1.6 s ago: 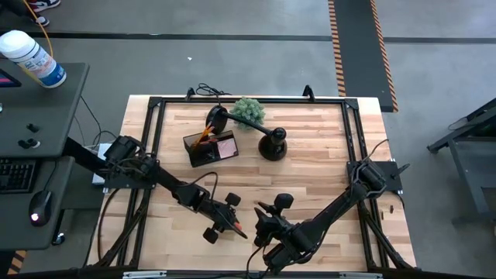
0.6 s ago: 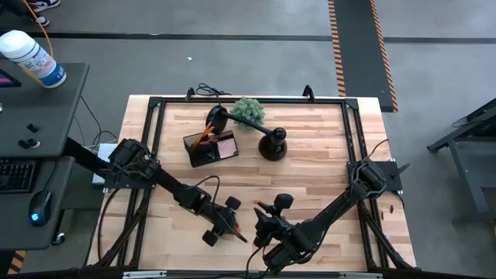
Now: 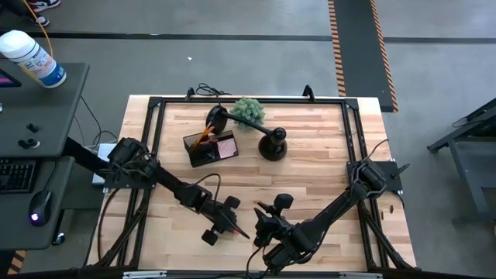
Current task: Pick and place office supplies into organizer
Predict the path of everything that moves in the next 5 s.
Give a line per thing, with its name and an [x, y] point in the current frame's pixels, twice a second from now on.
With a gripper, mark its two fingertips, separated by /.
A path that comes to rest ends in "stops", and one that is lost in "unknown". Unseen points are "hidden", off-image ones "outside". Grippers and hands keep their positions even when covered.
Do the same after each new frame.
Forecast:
small red-orange eraser: [236, 229] hidden hidden hidden hidden hidden hidden hidden hidden [202, 159] [202, 159]
robot's left gripper: [233, 230]/[232, 232] [231, 227]/[229, 230] [225, 208]/[224, 211] [219, 170]/[219, 173] [204, 156]/[205, 159] [202, 152]/[203, 156] [202, 151]/[203, 157] [202, 151]/[204, 158] [204, 156]/[205, 160] [202, 160]/[202, 163] [202, 161]/[202, 161]
robot's right gripper: [256, 206]/[258, 202] [256, 206]/[258, 201] [257, 206]/[259, 201] [257, 206]/[259, 202] [256, 206]/[259, 202] [256, 206]/[259, 202] [256, 206]/[259, 202] [257, 207]/[260, 202] [273, 196]/[275, 192] [293, 173]/[294, 172] [298, 165]/[298, 165]

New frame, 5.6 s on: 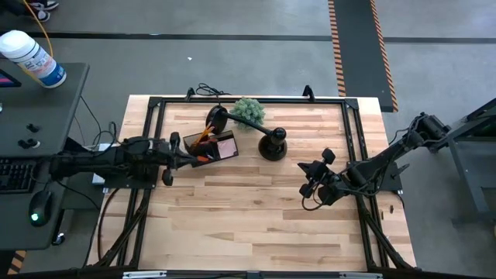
robot's right gripper: [298, 164]/[298, 164] [297, 162]/[297, 162] [300, 158]/[300, 158] [300, 155]/[300, 155] [301, 147]/[301, 147] [307, 152]/[307, 152] [313, 149]/[313, 149] [312, 155]/[312, 155] stops

